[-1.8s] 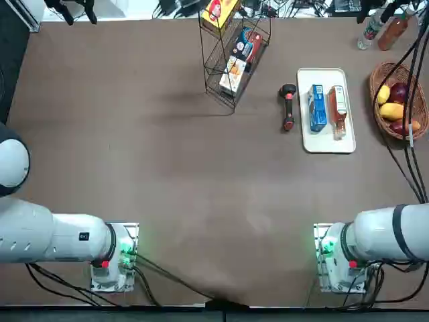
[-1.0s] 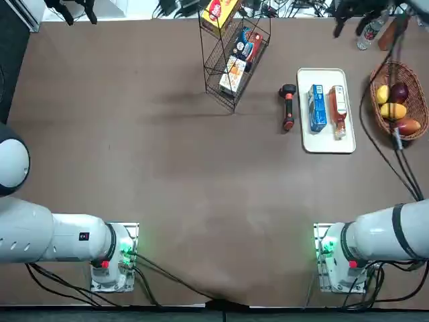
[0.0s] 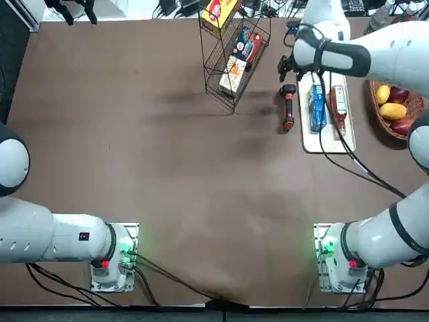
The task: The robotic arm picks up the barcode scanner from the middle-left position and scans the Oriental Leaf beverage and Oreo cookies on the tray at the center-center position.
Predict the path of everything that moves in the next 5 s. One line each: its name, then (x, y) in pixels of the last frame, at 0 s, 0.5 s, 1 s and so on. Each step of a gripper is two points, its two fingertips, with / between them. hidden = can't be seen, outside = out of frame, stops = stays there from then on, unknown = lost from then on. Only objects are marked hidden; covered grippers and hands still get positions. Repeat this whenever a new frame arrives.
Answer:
black and orange barcode scanner: (288, 107) (288, 107) (288, 107) (288, 107) (288, 107) (287, 107) (289, 103) (292, 98) (299, 91) (314, 86) (327, 88)
right gripper: (282, 81)/(299, 80) (280, 97)/(297, 97) (280, 101)/(296, 102) (279, 103)/(295, 104) (278, 104)/(294, 106) (280, 106)/(292, 106) (284, 102)/(293, 103) (287, 97)/(297, 98) (294, 90)/(304, 91) (309, 84)/(319, 86) (321, 86)/(331, 88)

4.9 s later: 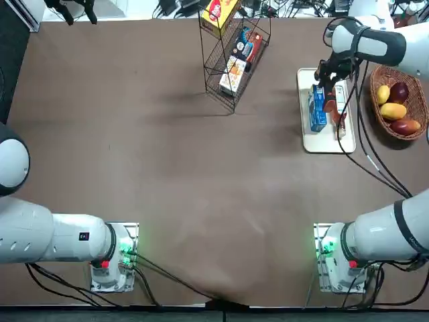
black and orange barcode scanner: (327, 88) (327, 89) (328, 91) (338, 92) (348, 94) (355, 95) (355, 94) (355, 94) (355, 93) (346, 83) (327, 79)
right gripper: (320, 86)/(330, 88) (321, 88)/(331, 90) (322, 89)/(332, 91) (332, 91)/(342, 93) (342, 92)/(353, 94) (349, 93)/(360, 95) (350, 93)/(360, 95) (350, 93)/(361, 95) (349, 92)/(360, 94) (341, 82)/(352, 83) (321, 79)/(332, 80)

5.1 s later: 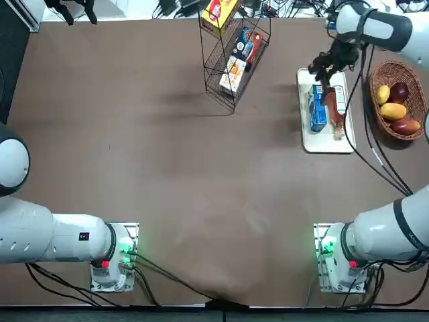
black and orange barcode scanner: (323, 79) (314, 81) (305, 87) (296, 93) (287, 99) (286, 101) (285, 102) stops
right gripper: (318, 78)/(328, 80) (309, 80)/(320, 81) (300, 86)/(311, 87) (291, 91)/(301, 93) (282, 97)/(292, 99) (281, 98)/(292, 100) (279, 98)/(292, 101) (277, 97)/(292, 100) (285, 72)/(302, 75) (310, 36)/(329, 38) (329, 31)/(350, 32)

